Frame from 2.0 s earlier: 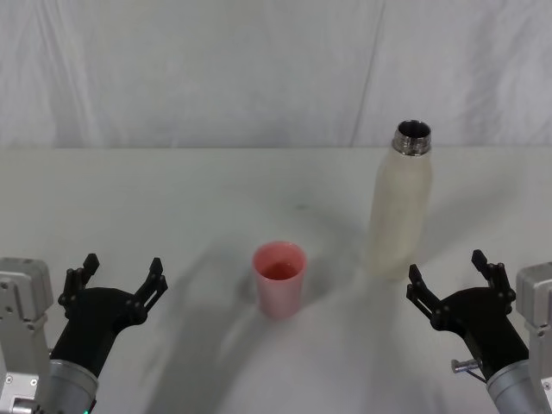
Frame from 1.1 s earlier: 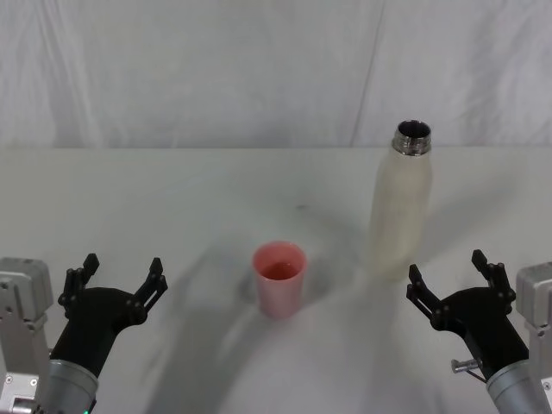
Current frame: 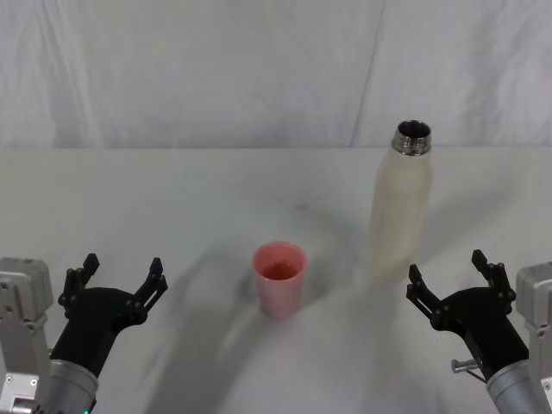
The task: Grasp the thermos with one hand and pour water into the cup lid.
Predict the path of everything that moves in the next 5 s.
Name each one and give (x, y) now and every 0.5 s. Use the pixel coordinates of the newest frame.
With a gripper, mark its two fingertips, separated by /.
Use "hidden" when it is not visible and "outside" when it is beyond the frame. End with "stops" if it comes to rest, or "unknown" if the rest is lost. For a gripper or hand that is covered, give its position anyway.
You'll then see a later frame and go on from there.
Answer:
robot's right gripper: (413, 263)/(473, 251) (413, 263)/(473, 251) (413, 263)/(473, 251) (413, 263)/(473, 251) (411, 263)/(470, 250) (405, 253)/(461, 241) (401, 237)/(454, 227) (399, 225)/(449, 217) (386, 223)/(435, 214) (379, 229)/(428, 219) (375, 228)/(422, 218)

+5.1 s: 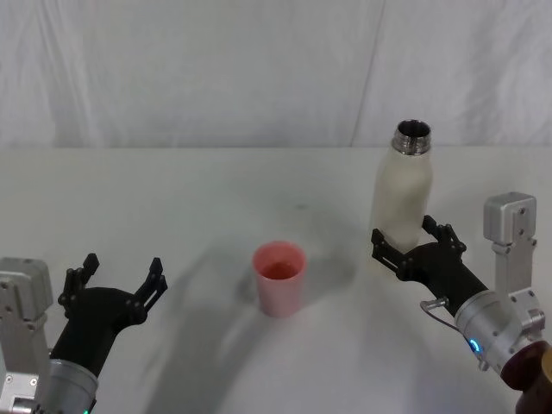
cream thermos bottle: (400, 205) (400, 205) (401, 204) (399, 204) (398, 204) (398, 204) (396, 201) (398, 196) (412, 179) (423, 170) (421, 179)
robot's right gripper: (374, 228)/(422, 217) (372, 226)/(420, 216) (371, 224)/(418, 215) (367, 218)/(413, 209) (363, 217)/(410, 208) (364, 217)/(408, 208) (364, 217)/(408, 208) (365, 208)/(410, 197) (378, 196)/(425, 182) (387, 189)/(437, 173) (388, 201)/(438, 180)

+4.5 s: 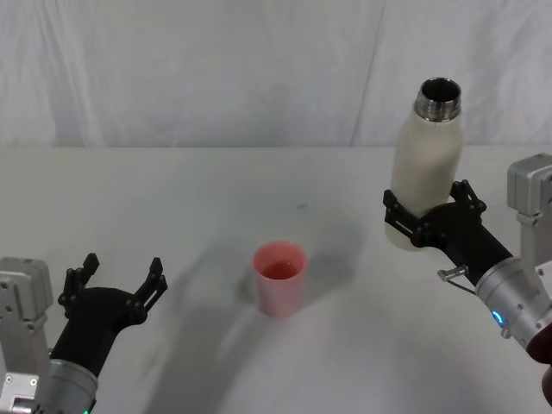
cream thermos bottle: (423, 170) (421, 179) (418, 189) (411, 196) (403, 202) (396, 209) (387, 217) (378, 224) (379, 225) (376, 224) (373, 218)
robot's right gripper: (387, 189)/(437, 173) (388, 201)/(438, 180) (388, 212)/(438, 185) (386, 219)/(436, 188) (385, 222)/(432, 188) (384, 228)/(427, 191) (381, 238)/(419, 200) (377, 237)/(412, 198) (376, 236)/(406, 196) (375, 233)/(403, 193) (374, 226)/(400, 186)

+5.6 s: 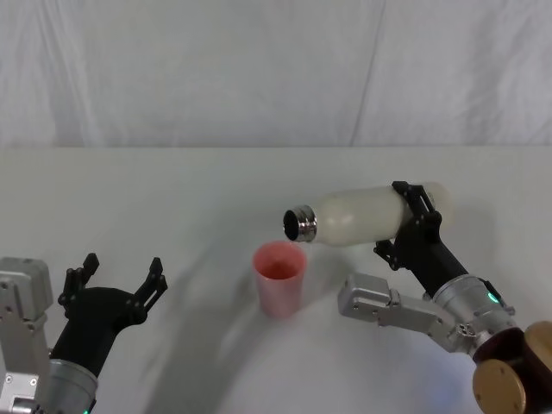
robot's right gripper: (371, 222)/(395, 181) (369, 224)/(390, 183) (368, 226)/(388, 185) (367, 225)/(384, 185) (367, 223)/(384, 183) stops

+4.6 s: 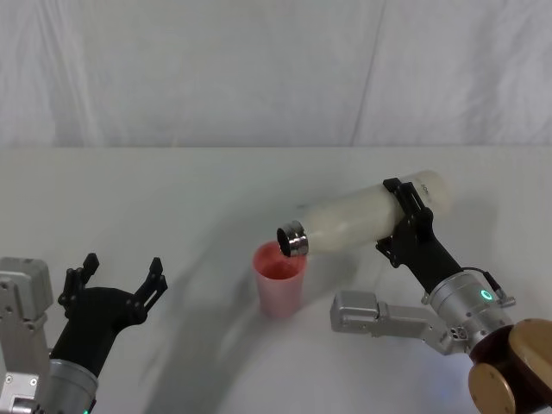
cream thermos bottle: (367, 215) (367, 215) (367, 215) (367, 214) (367, 213) (368, 209) (368, 202) (370, 194) (372, 197) stops
robot's right gripper: (371, 220)/(386, 180) (370, 220)/(386, 180) (371, 218)/(386, 178) (371, 218)/(386, 178) (371, 217)/(386, 177) (371, 215)/(386, 175) (372, 205)/(387, 165) (373, 198)/(389, 157) (375, 201)/(391, 161) stops

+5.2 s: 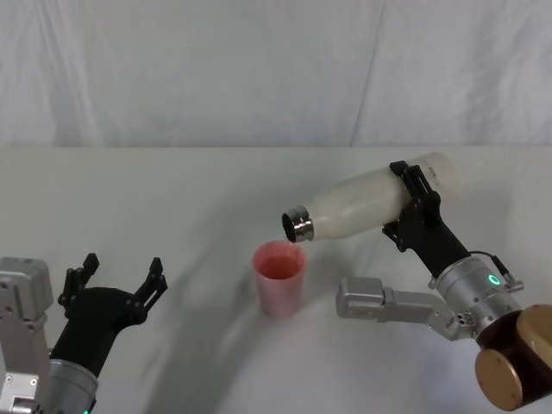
cream thermos bottle: (374, 199) (373, 201) (373, 203) (373, 202) (374, 195) (382, 182) (422, 172) (439, 180) (441, 193) (431, 194) (423, 193)
robot's right gripper: (377, 203)/(393, 163) (377, 205)/(392, 164) (376, 207)/(392, 166) (375, 206)/(392, 165) (372, 205)/(396, 163) (374, 199)/(414, 159) (393, 191)/(443, 167) (404, 197)/(453, 185) (404, 209)/(452, 200) (395, 208)/(441, 198) (388, 208)/(433, 197)

